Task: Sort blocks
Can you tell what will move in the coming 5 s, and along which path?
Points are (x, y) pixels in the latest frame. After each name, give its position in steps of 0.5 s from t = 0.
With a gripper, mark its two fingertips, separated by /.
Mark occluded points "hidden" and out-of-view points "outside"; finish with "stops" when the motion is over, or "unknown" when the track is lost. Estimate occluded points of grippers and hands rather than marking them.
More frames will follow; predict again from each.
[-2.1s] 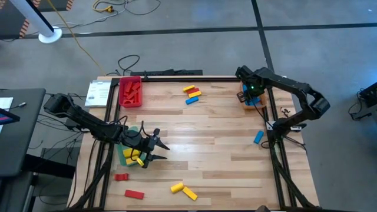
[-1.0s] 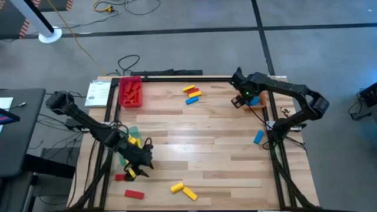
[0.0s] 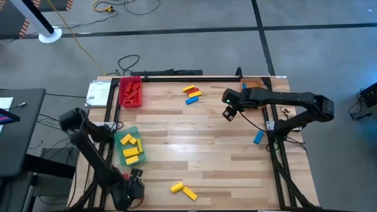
red rectangular block: hidden hidden hidden (148, 180) (157, 161) (161, 152) (163, 146) (165, 141) (167, 140) (169, 140) (171, 140)
robot's left gripper: (141, 189)/(137, 198) (140, 189)/(137, 198) (139, 191)/(138, 193) (151, 181)/(151, 183) (162, 157)/(162, 159) (173, 147)/(173, 149) (172, 142)/(172, 145) (172, 140)/(172, 143) stops
robot's right gripper: (229, 109)/(235, 102) (225, 111)/(231, 104) (223, 114)/(228, 106) (215, 123)/(219, 114) (205, 143)/(206, 132) (195, 153)/(196, 142) (182, 151)/(183, 140) (176, 144)/(177, 132) (168, 144)/(169, 134) (170, 141)/(171, 139) (176, 141)/(176, 139)

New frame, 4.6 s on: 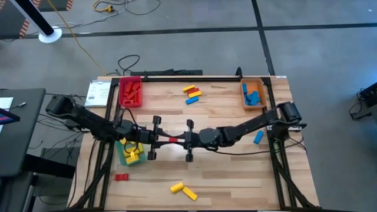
robot's left gripper: (175, 140)/(174, 143) (172, 139)/(172, 142) (171, 141)/(171, 144) (171, 142)/(170, 145) (170, 143)/(170, 146) (170, 145)/(169, 147) (171, 137)/(171, 139) (150, 103)/(152, 105) (131, 91)/(133, 93) (126, 95)/(129, 97) (128, 92)/(134, 97)
robot's right gripper: (171, 141)/(172, 139) (177, 141)/(177, 139) (179, 143)/(179, 141) (179, 143)/(179, 141) (179, 144)/(179, 141) (179, 144)/(179, 141) (185, 141)/(186, 136) (191, 144)/(192, 139) (192, 150)/(192, 144) (192, 155)/(193, 149) (193, 160)/(193, 154)

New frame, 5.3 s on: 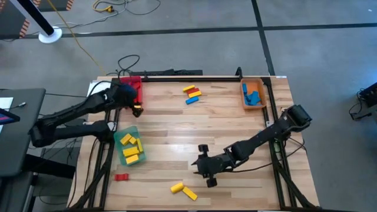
yellow cylinder block: (177, 187) (177, 187) (177, 187) (177, 188) (176, 188) (176, 188) (176, 188) (171, 178) (173, 164) stops
robot's left gripper: (136, 97)/(142, 103) (145, 113)/(148, 119) (153, 128)/(154, 135) (157, 144)/(157, 152) (157, 149)/(157, 157) (156, 150)/(156, 158) (156, 150)/(156, 158) (158, 155)/(157, 164) (167, 159)/(166, 168) (177, 160)/(175, 169) (177, 161)/(176, 170)
robot's right gripper: (193, 172)/(192, 164) (189, 189)/(186, 178) (187, 194)/(182, 184) (182, 193)/(178, 182) (181, 195)/(178, 184) (178, 192)/(177, 186) (178, 190)/(177, 184) (173, 181)/(172, 176) (174, 167)/(174, 161) (176, 163)/(176, 158) (178, 165)/(179, 159)

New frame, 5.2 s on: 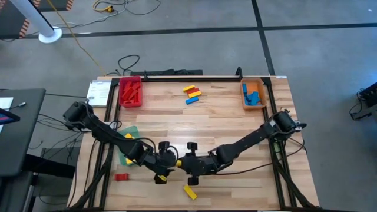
yellow cylinder block: (175, 163) (175, 163) (174, 162) (172, 160) hidden hidden hidden hidden (125, 142) stops
robot's left gripper: (175, 161)/(174, 171) (177, 161)/(176, 170) (176, 161)/(175, 167) (163, 155)/(163, 160) (130, 146)/(131, 151) (120, 147)/(120, 153) (119, 144)/(120, 154) (135, 149)/(137, 159) (152, 168)/(151, 179) (155, 170)/(154, 181) (150, 179)/(147, 190)
robot's right gripper: (178, 165)/(178, 159) (178, 166)/(178, 160) (179, 166)/(179, 160) (186, 167)/(186, 156) (193, 174)/(193, 163) (196, 184)/(196, 173) (199, 186)/(199, 174) (216, 174)/(217, 163) (237, 161)/(240, 152) (243, 159)/(246, 151) (219, 173)/(221, 163)

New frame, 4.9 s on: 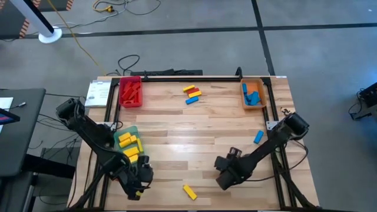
robot's left gripper: (152, 177)/(150, 188) (133, 180)/(131, 190) (121, 179)/(120, 189) (123, 171)/(123, 181) (130, 173)/(130, 181) (129, 175)/(128, 183) (125, 174)/(125, 183) (129, 178)/(128, 183) (147, 175)/(146, 181) (163, 135)/(164, 140) (155, 94)/(157, 98)
robot's right gripper: (224, 168)/(228, 159) (207, 194)/(206, 182) (205, 195)/(203, 183) (204, 195)/(203, 183) (204, 194)/(202, 183) (204, 195)/(202, 183) (204, 195)/(202, 183) (204, 195)/(202, 183) (203, 195)/(201, 183) (201, 191)/(200, 179) (201, 191)/(200, 179)

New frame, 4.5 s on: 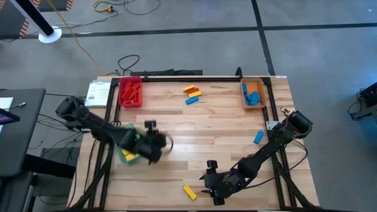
robot's left gripper: (163, 135)/(164, 140) (155, 94)/(157, 98) (139, 83)/(142, 87) (133, 84)/(136, 86) (132, 85)/(138, 90) (141, 90)/(146, 95) (151, 100)/(154, 107) (168, 117)/(168, 126) (177, 120)/(178, 128) (183, 105)/(186, 111) (186, 101)/(190, 107)
robot's right gripper: (201, 191)/(200, 179) (201, 191)/(200, 179) (203, 190)/(202, 178) (198, 191)/(198, 179) (193, 196)/(193, 185) (198, 192)/(198, 181) (230, 165)/(232, 155) (254, 156)/(255, 147) (255, 156)/(256, 146) (248, 157)/(249, 147) (234, 157)/(235, 147)

